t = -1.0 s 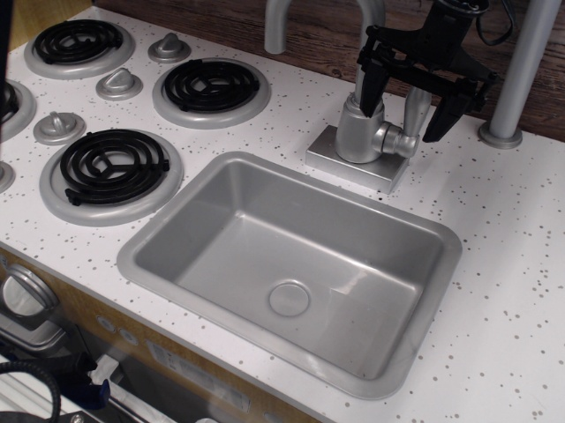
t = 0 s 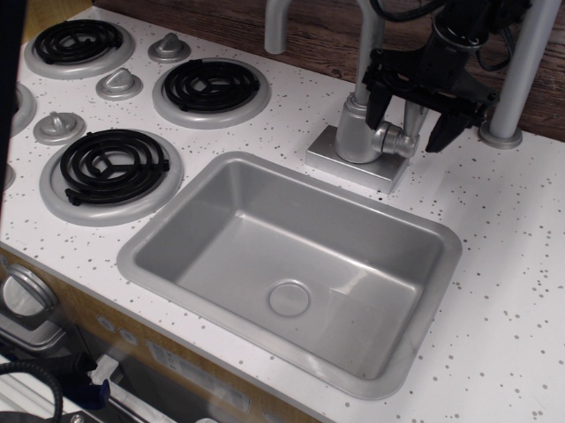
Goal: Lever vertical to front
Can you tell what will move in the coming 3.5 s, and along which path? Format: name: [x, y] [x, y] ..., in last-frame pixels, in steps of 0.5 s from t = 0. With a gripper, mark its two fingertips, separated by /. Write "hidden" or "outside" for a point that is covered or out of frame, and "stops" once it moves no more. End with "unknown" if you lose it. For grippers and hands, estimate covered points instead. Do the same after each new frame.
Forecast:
silver faucet lever: [413, 118] [413, 118] [413, 118] [408, 126] [400, 143] [396, 158] stops
black robot gripper: [372, 128]/[430, 151] [387, 98]/[439, 119] [403, 102]/[431, 112] [394, 116]/[425, 127] [380, 147]/[412, 156] [373, 173]/[407, 182] [360, 174]/[409, 187] [350, 166]/[412, 184]

